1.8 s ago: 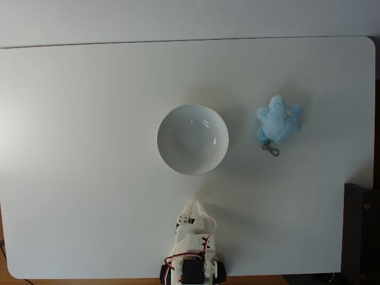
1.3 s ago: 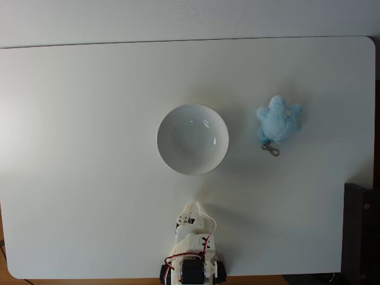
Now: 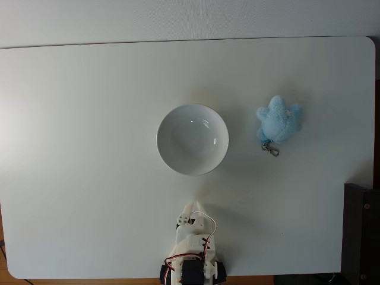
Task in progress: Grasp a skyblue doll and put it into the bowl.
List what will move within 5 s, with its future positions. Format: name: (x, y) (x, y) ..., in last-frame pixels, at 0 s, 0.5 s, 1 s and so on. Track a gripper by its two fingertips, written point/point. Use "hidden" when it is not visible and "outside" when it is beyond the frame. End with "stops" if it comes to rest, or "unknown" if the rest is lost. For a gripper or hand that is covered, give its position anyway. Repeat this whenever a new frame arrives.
gripper: (198, 194)/(198, 194) (199, 184)/(199, 184) (191, 173)/(162, 173) (193, 195)/(134, 201) (195, 249)/(117, 265) (234, 175)/(149, 171) (284, 90)/(224, 67) (283, 77)/(241, 55) (332, 107)/(301, 76) (321, 120)/(297, 91) (300, 115)/(276, 90)

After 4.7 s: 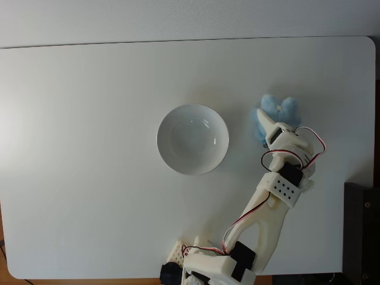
sky-blue plush doll: (277, 119) (281, 118) (285, 116) (289, 115) (293, 95) (278, 82) (206, 97) (193, 124) (192, 130) (193, 133) (202, 134)
gripper: (309, 118)/(284, 91) (303, 111)/(279, 86) (302, 106)/(289, 94) (310, 104)/(304, 98) (337, 87)/(329, 80) (295, 58)/(281, 52) (200, 82)/(185, 81) (197, 109)/(186, 108) (197, 115)/(187, 114) (196, 118)/(188, 117) (212, 120)/(187, 112)

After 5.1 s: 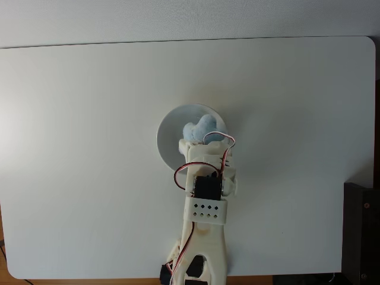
sky-blue plush doll: (204, 134) (197, 137) (191, 140) (191, 138) (193, 135) (194, 132) stops
gripper: (212, 120)/(186, 112) (204, 119)/(177, 113) (200, 120)/(174, 110) (205, 116)/(164, 100) (209, 137)/(149, 125) (193, 185)/(134, 186) (195, 184)/(148, 183) (195, 183)/(155, 183) (195, 185)/(185, 185) (194, 186)/(194, 186) (194, 186)/(194, 186)

